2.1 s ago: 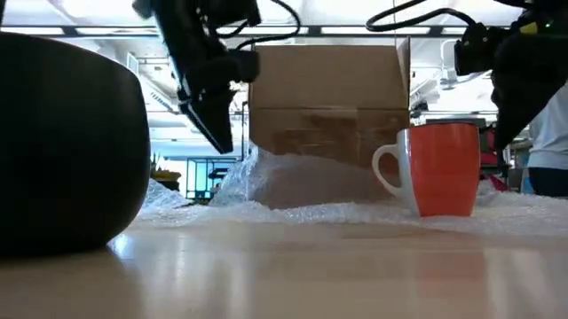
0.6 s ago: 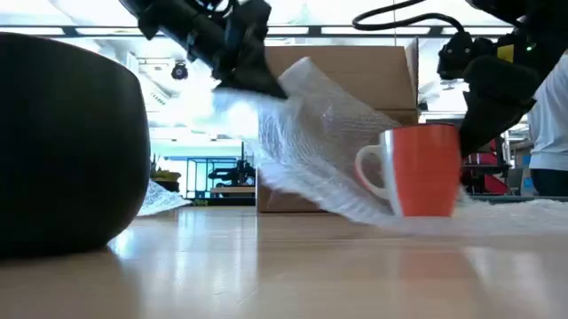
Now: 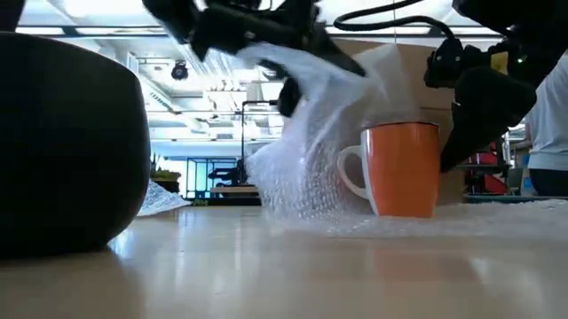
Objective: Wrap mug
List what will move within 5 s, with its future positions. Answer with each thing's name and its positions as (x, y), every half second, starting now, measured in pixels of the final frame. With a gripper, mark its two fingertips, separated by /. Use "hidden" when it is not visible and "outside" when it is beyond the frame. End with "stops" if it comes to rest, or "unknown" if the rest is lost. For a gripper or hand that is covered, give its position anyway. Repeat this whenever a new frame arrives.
orange mug: (397, 169) (393, 168) (399, 169) (420, 166) (411, 168) (406, 169) (400, 169) (402, 169) (406, 168) stops
bubble wrap sheet: (359, 164) (364, 178) (364, 178) (377, 163) (373, 163) (373, 164) (373, 165) (386, 169) (404, 173) (421, 176) (424, 176)
cardboard box: (380, 127) (395, 125) stops
left gripper: (366, 75)/(362, 72) (394, 120)/(390, 115) (396, 120)/(392, 115) (367, 78)/(358, 71) (292, 136)/(302, 122) (319, 122)/(322, 113) (345, 109)/(342, 103) (355, 121)/(350, 115) (360, 138)/(356, 132) (365, 156)/(361, 149) (376, 133)/(372, 126)
right gripper: (442, 173)/(439, 167) (433, 129)/(430, 124) (412, 115)/(403, 106) (430, 142)/(423, 136) (419, 142)/(411, 135) (406, 117)/(399, 111) (392, 92)/(388, 88) (400, 100)/(395, 96) (414, 116)/(407, 111) (427, 131)/(419, 126) (428, 128)/(419, 123)

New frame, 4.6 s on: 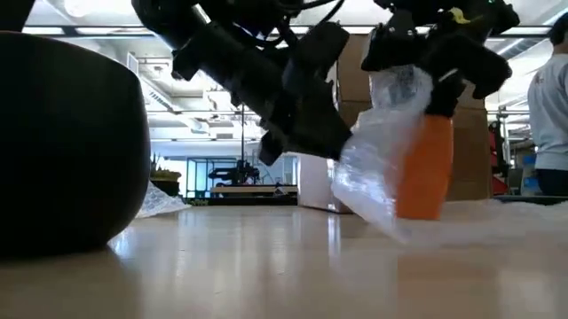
orange mug: (411, 167) (407, 166) (405, 165) (409, 163) (417, 162) (397, 164) (373, 166) (367, 167) (374, 165) stops
bubble wrap sheet: (424, 177) (424, 176) (424, 175) (421, 172) (428, 169) (425, 170) (404, 171) (398, 170) stops
left gripper: (366, 159)/(362, 152) (378, 127)/(374, 120) (386, 104)/(383, 98) (379, 124)/(375, 118) (383, 117)/(379, 111) (379, 96)/(375, 90) (361, 103)/(357, 97) (337, 79)/(340, 70) (320, 100)/(326, 90) (317, 106)/(323, 96) (318, 105)/(324, 95)
right gripper: (430, 135)/(422, 129) (428, 126)/(418, 122) (424, 119)/(411, 114) (411, 114)/(390, 108) (417, 118)/(389, 112) (411, 120)/(388, 114) (383, 108)/(358, 99) (352, 105)/(336, 96) (382, 124)/(366, 117) (379, 116)/(362, 105) (364, 101)/(345, 82)

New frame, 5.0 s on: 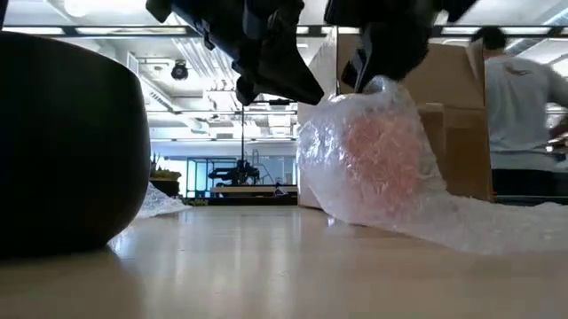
bubble wrap sheet: (399, 174) (405, 173) (410, 172) (411, 172) (412, 176) (417, 177) (417, 178) (417, 178) (427, 175) (439, 157) (442, 142)
left gripper: (318, 105)/(324, 95) (320, 101)/(327, 90) (323, 97)/(330, 86) (344, 90)/(351, 78) (375, 111)/(376, 103) (382, 115)/(382, 108) stops
right gripper: (364, 101)/(345, 82) (381, 91)/(364, 70) (398, 80)/(383, 57) (521, 162)/(497, 124) (549, 203)/(530, 187) (541, 213)/(524, 202) (466, 116)/(438, 113) (550, 195)/(539, 186) (505, 171)/(496, 163) (445, 107)/(440, 101) (389, 74)/(385, 69)

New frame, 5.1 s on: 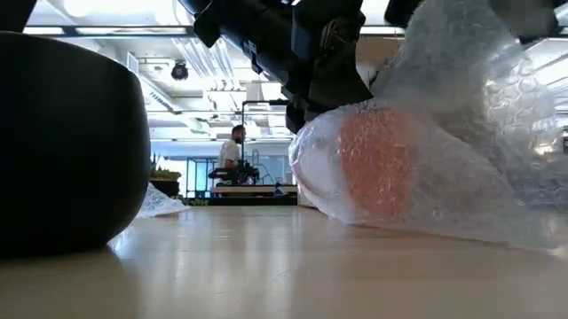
orange mug: (367, 164) (366, 165) (375, 163) (376, 165) (366, 164) (365, 164) (365, 165) (367, 166) (373, 166) (379, 166) (382, 166)
bubble wrap sheet: (439, 144) (417, 144) (422, 144) (430, 142) (417, 136) (413, 136) (415, 138) (413, 151) (392, 157) (382, 155) (385, 155)
left gripper: (380, 116)/(379, 109) (344, 76)/(351, 62) (375, 104)/(376, 96) (380, 113)/(380, 105) (369, 121)/(369, 113) (367, 122)/(367, 114) (376, 82)/(376, 73) (366, 73)/(373, 55) (359, 102)/(368, 84) (365, 115)/(372, 101) (370, 116)/(376, 102)
right gripper: (382, 84)/(377, 80) (404, 96)/(398, 90) (413, 97)/(406, 92) (399, 78)/(393, 73) (395, 58)/(386, 53) (401, 85)/(391, 79) (401, 103)/(389, 97) (402, 107)/(386, 98) (396, 111)/(377, 93) (387, 106)/(370, 90) (388, 102)/(374, 95)

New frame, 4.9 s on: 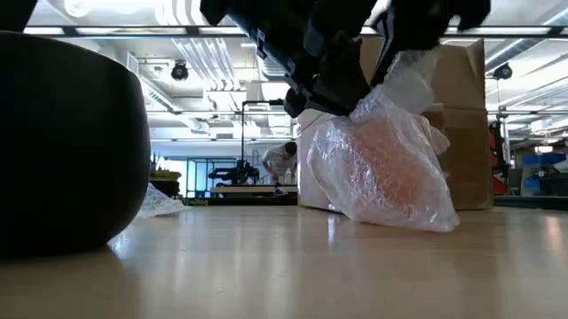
orange mug: (382, 166) (384, 165) (390, 166) (390, 166) (398, 165) (393, 165) (398, 165) (400, 165) (400, 165) (405, 164) (409, 164)
bubble wrap sheet: (384, 155) (389, 154) (398, 150) (399, 149) (399, 159) (396, 157) (401, 158) (405, 159) stops
left gripper: (369, 117)/(375, 103) (372, 114)/(378, 101) (367, 76)/(373, 64) (383, 94)/(403, 82) (391, 120)/(396, 111) (381, 122)/(384, 113) (386, 121)/(389, 111) (388, 119)/(392, 110) (387, 116)/(390, 107) (390, 111)/(393, 102) (393, 109)/(397, 99)
right gripper: (382, 97)/(368, 90) (411, 121)/(396, 111) (427, 128)/(414, 119) (428, 130)/(415, 121) (419, 128)/(406, 120) (404, 99)/(394, 86) (418, 116)/(406, 104) (429, 116)/(411, 108) (438, 91)/(406, 90) (440, 98)/(408, 93) (427, 116)/(412, 108)

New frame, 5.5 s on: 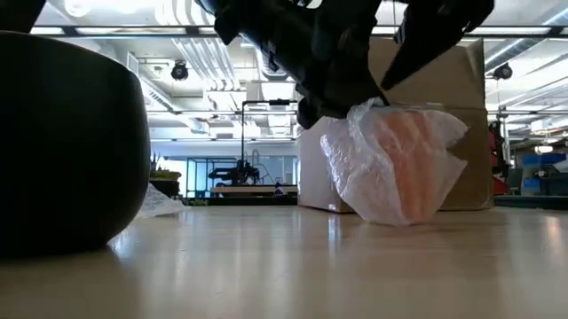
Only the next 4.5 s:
orange mug: (399, 165) (393, 165) (388, 166) (382, 166) (380, 166) (381, 167) (383, 166) (390, 165) stops
bubble wrap sheet: (394, 161) (384, 162) (373, 162) (365, 163) (365, 164) (367, 162) (367, 162) (377, 157) (380, 156) (383, 155)
left gripper: (387, 120)/(390, 106) (377, 120)/(381, 108) (368, 120)/(372, 111) (362, 121)/(366, 112) (360, 120)/(364, 111) (361, 119)/(365, 110) (366, 115)/(372, 106) (378, 112)/(383, 102) (355, 94)/(360, 83) (331, 76)/(338, 65)
right gripper: (386, 90)/(382, 85) (393, 105)/(382, 94) (400, 119)/(383, 104) (403, 118)/(391, 97) (425, 108)/(418, 102) (396, 105)/(383, 95) (406, 127)/(386, 107) (412, 128)/(388, 108) stops

